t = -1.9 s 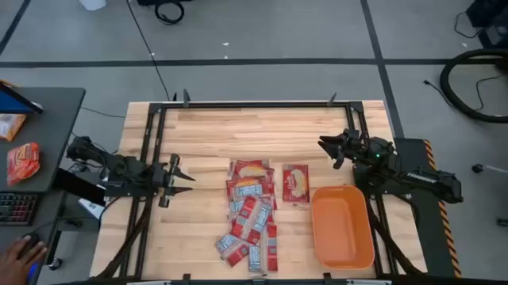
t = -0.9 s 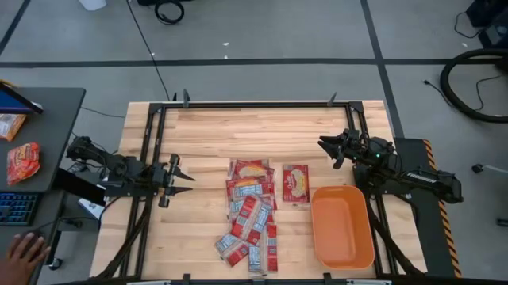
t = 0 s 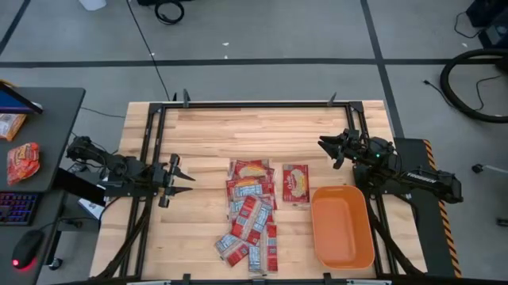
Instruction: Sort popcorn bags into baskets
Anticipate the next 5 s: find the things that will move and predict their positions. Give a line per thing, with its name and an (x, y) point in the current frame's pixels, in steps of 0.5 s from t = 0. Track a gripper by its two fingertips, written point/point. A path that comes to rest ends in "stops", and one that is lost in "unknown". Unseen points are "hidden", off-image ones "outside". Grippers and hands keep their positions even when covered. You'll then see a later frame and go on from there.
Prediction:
robot's left gripper: (195, 180)/(194, 188) (195, 180)/(194, 188) (192, 176)/(189, 184) (187, 171)/(184, 179) (194, 173)/(192, 181) (202, 166)/(203, 177) (209, 166)/(209, 176) stops
robot's right gripper: (317, 141)/(319, 137) (317, 141)/(319, 137) (318, 141)/(319, 137) (325, 134)/(324, 130) (307, 133)/(308, 128) (282, 149)/(284, 144) (276, 170)/(277, 165) (271, 178)/(273, 171) (272, 171)/(275, 164) (268, 179)/(270, 172) (268, 174)/(268, 174)

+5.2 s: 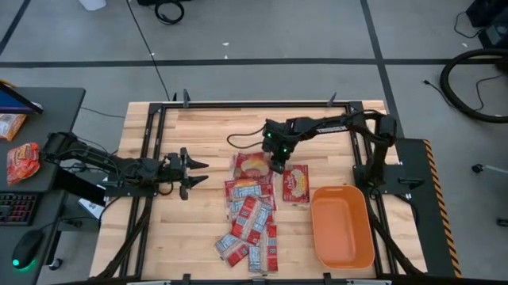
red popcorn bag: (252, 165) (261, 150) (259, 150) (257, 150) (265, 165) (293, 201) (317, 212) (340, 216) (336, 235) stops
red popcorn bag: (253, 167) (261, 153) (267, 166) (273, 179) (280, 170) (281, 157) stops
robot's left gripper: (209, 166)/(210, 176) (208, 161)/(210, 171) (208, 159)/(209, 170) (215, 161)/(215, 171) (229, 166)/(230, 178) (231, 163)/(232, 176) (229, 148)/(231, 162) (226, 139)/(230, 153) (227, 140)/(230, 153) (231, 155)/(231, 168) (231, 175)/(227, 187)
robot's right gripper: (272, 168)/(272, 168) (281, 156)/(281, 156) (291, 154)/(291, 154) (279, 162)/(279, 161) (281, 177)/(281, 176) (312, 209)/(312, 209) (343, 232)/(344, 231) (350, 230)/(351, 230) (356, 248)/(364, 245) (337, 222)/(345, 218) (299, 210)/(303, 205)

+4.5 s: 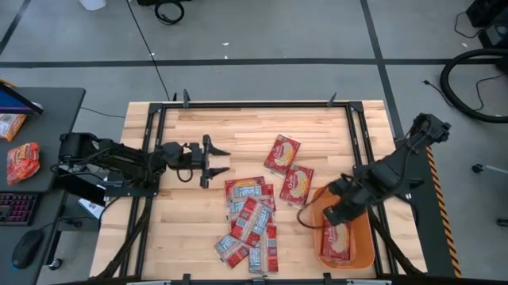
red popcorn bag: (296, 186) (296, 186) (296, 186) (296, 186) (296, 186) (296, 186) (297, 185) (298, 185) (297, 186) (292, 191) (285, 194)
robot's left gripper: (231, 155)/(231, 168) (231, 175)/(227, 187) (231, 180)/(227, 193) (230, 173)/(229, 185) (230, 171)/(230, 182) (230, 171)/(230, 182) (230, 171)/(230, 182) (230, 171)/(230, 182) (230, 171)/(230, 182) (234, 179)/(233, 192) (257, 182)/(257, 194)
robot's right gripper: (337, 222)/(345, 218) (299, 210)/(303, 205) (274, 212)/(275, 204) (281, 203)/(282, 195) (280, 202)/(280, 194) (283, 203)/(283, 195) (287, 204)/(287, 196) (287, 201)/(287, 201) (288, 193)/(288, 192) (277, 190)/(277, 190) (266, 192)/(266, 192)

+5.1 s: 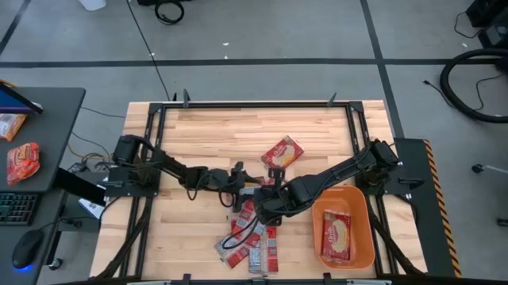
red popcorn bag: (284, 195) (287, 194) (290, 193) (291, 193) (292, 193) (292, 196) (300, 201) (317, 201) (334, 202) (336, 212) (331, 220)
orange plastic basket: (342, 226) (342, 226) (342, 226) (342, 226) (342, 226) (342, 226) (342, 225) (341, 222) (341, 218) stops
robot's left gripper: (260, 183)/(260, 196) (262, 188)/(261, 201) (260, 186)/(259, 199) (254, 182)/(252, 195) (252, 183)/(250, 196) stops
robot's right gripper: (263, 193)/(263, 193) (269, 210)/(269, 205) (283, 220)/(283, 207) (286, 224)/(287, 211) (287, 215)/(287, 210) (290, 211)/(290, 210) (291, 197)/(291, 197) (316, 209)/(316, 209) (337, 197)/(337, 197) (327, 226)/(327, 225) (334, 235)/(336, 230)

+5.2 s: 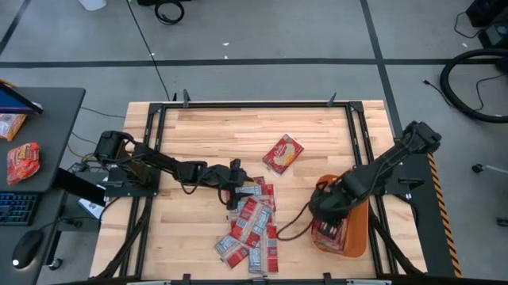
red popcorn bag: (283, 154) (283, 154) (283, 154) (283, 154) (283, 155) (283, 158) (295, 184) (310, 202) (328, 205) (335, 213) (337, 214)
robot's left gripper: (254, 182)/(254, 194) (254, 182)/(254, 194) (251, 180)/(251, 193) (251, 181)/(251, 193) (251, 181)/(251, 193) (251, 181)/(251, 193) (251, 184)/(251, 197) (251, 184)/(251, 196) (249, 184)/(249, 197) (250, 188)/(249, 200) (239, 205)/(238, 217)
robot's right gripper: (331, 226)/(334, 221) (294, 198)/(295, 192) (286, 179)/(285, 169) (286, 172)/(285, 162) (283, 168)/(282, 161) (280, 167)/(280, 166) (283, 184)/(283, 184) (321, 203)/(321, 203) (339, 214)/(340, 210) (320, 215)/(321, 208) (282, 218)/(281, 212)

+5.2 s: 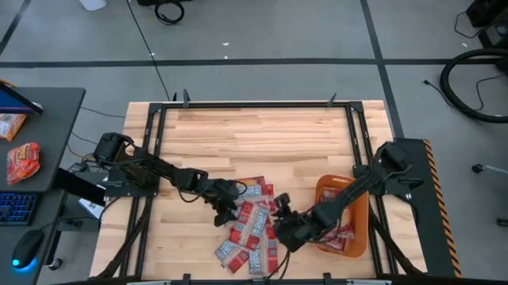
red and blue popcorn bag: (249, 225) (249, 226) (246, 224) (243, 221) (245, 217) (256, 206) (280, 200) (308, 205) (336, 210) (341, 212) (337, 214)
robot's left gripper: (237, 210)/(237, 221) (238, 209)/(239, 218) (237, 209)/(239, 219) (236, 208)/(238, 218) (236, 194)/(237, 206) (233, 189)/(233, 202) (232, 189)/(231, 203) (231, 190)/(230, 203) (231, 190)/(230, 203) (231, 190)/(231, 203) (237, 193)/(235, 207)
robot's right gripper: (274, 220)/(272, 214) (264, 232)/(260, 225) (257, 229)/(254, 223) (252, 222)/(251, 220) (258, 214)/(258, 213) (271, 205)/(271, 204) (296, 197)/(296, 197) (327, 208)/(327, 207) (351, 212)/(351, 211) (356, 217)/(361, 215) (325, 207)/(328, 202)

